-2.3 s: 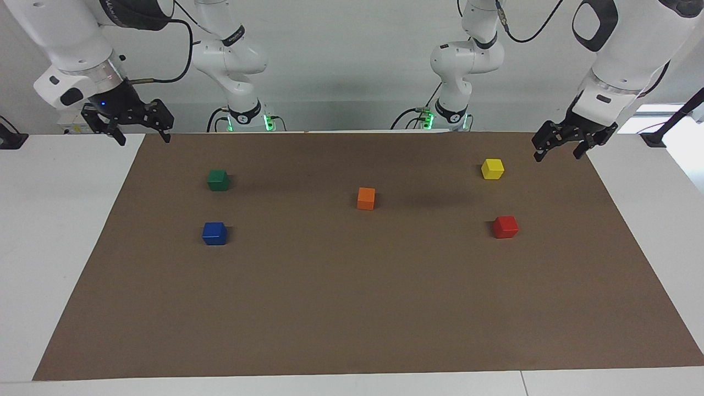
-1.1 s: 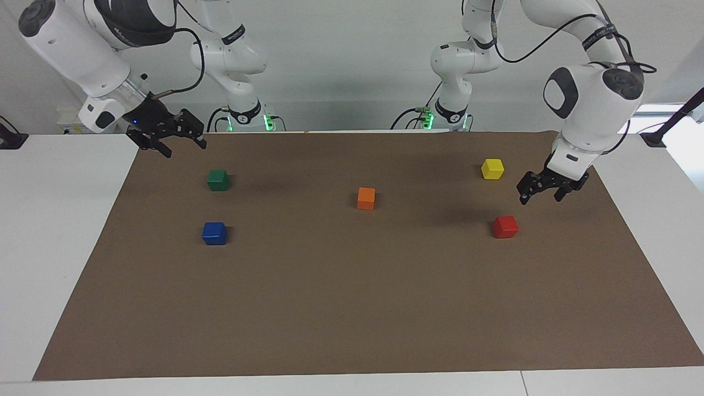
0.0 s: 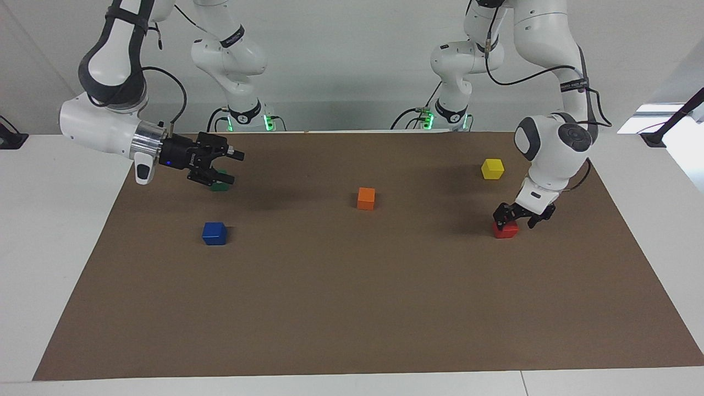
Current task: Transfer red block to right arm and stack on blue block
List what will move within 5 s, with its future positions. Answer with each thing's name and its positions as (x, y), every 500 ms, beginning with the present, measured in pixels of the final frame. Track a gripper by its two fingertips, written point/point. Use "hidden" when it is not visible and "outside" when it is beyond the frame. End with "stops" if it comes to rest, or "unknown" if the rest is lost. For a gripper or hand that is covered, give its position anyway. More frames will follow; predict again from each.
red block: (505, 227) (504, 224) (488, 193) (438, 152) (380, 122) (371, 132) (370, 135) (371, 135) (374, 134) (368, 142) (341, 148)
robot's left gripper: (497, 231)/(525, 229) (496, 233)/(512, 232) (485, 203)/(496, 195) (427, 142)/(432, 129) (372, 140)/(370, 123) (374, 148)/(368, 132) (373, 149)/(366, 133) (374, 148)/(367, 132) (384, 153)/(371, 126) (444, 155)/(425, 129) (507, 173)/(497, 153)
robot's right gripper: (250, 175)/(254, 151) (288, 163)/(279, 137) (315, 148)/(292, 126) (330, 145)/(301, 130) (352, 154)/(326, 141) (369, 150)/(344, 137) (376, 145)/(354, 133) (379, 142)/(365, 134) (381, 140)/(367, 132) (372, 154)/(361, 144) (335, 158)/(332, 144)

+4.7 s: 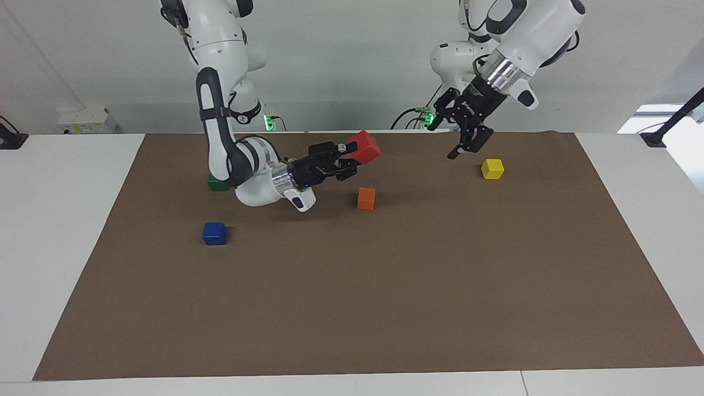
red block: (364, 147) (324, 148) (282, 161) (238, 181) (214, 206) (213, 214) (213, 224) (210, 223) stops
robot's left gripper: (474, 164)/(456, 139) (513, 175)/(516, 158) (536, 180)/(561, 166) (534, 170)/(568, 163) (529, 172)/(563, 166) (533, 169)/(568, 164) (531, 170)/(565, 165) (534, 166)/(568, 160) stops
robot's right gripper: (353, 158)/(344, 146) (322, 156)/(323, 141) (275, 168)/(289, 156) (218, 184)/(239, 179) (203, 209)/(224, 209) (199, 223)/(219, 226) (204, 227)/(223, 229) (199, 222)/(219, 224) stops

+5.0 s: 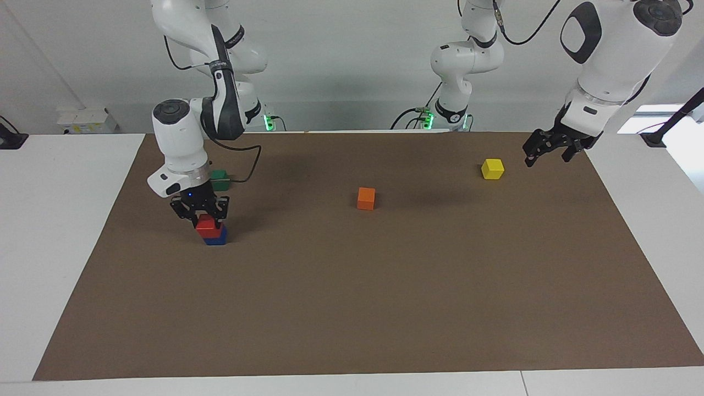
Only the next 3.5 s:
robot's right gripper: (198, 227)/(217, 227) (191, 225)/(223, 225) (182, 215)/(217, 216) (167, 172)/(206, 170) (144, 140)/(185, 137) (141, 141)/(182, 138) (137, 137)/(178, 134) (134, 137)/(176, 135)

